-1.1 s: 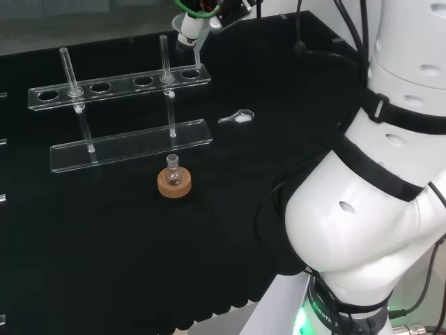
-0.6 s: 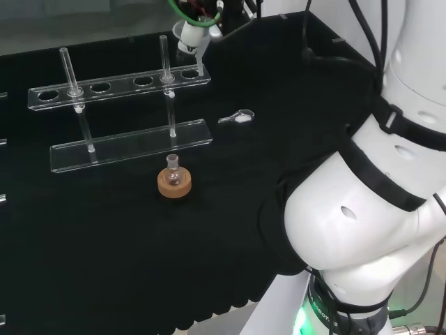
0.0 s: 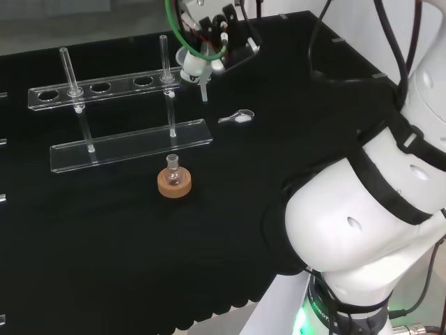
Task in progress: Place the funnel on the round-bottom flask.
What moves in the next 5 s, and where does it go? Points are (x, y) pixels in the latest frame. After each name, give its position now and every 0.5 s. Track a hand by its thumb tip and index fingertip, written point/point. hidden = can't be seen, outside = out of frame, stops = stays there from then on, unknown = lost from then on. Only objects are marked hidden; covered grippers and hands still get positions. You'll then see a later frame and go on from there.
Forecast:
translucent plastic funnel: (195, 70) (184, 85) (176, 102) (170, 115) (169, 120) (168, 127) (166, 130) (164, 132) (162, 135) (162, 130) (164, 134)
white and black robot hand: (189, 82)/(208, 68) (177, 98)/(197, 84) (168, 117)/(189, 102) (162, 131)/(184, 115) (161, 136)/(183, 121) (159, 143)/(181, 128) (157, 146)/(179, 131) (154, 148)/(177, 133) (152, 150)/(175, 135) (151, 145)/(175, 131) (155, 149)/(178, 135)

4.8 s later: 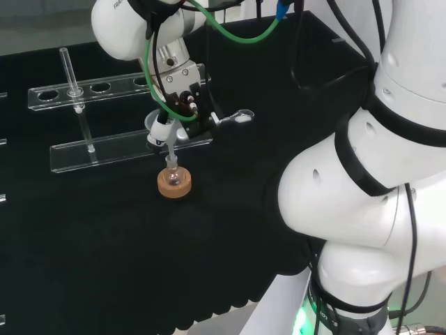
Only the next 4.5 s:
translucent plastic funnel: (164, 133) (165, 137) (167, 146) (167, 146) (165, 146) (165, 147) (167, 148) stops
white and black robot hand: (154, 148)/(177, 133) (156, 151)/(179, 137) (157, 159)/(181, 144) (157, 160)/(181, 144) (156, 159)/(179, 144) (155, 160)/(179, 145) (155, 161)/(180, 145) (151, 161)/(182, 146) (145, 160)/(184, 147) (141, 160)/(185, 147)

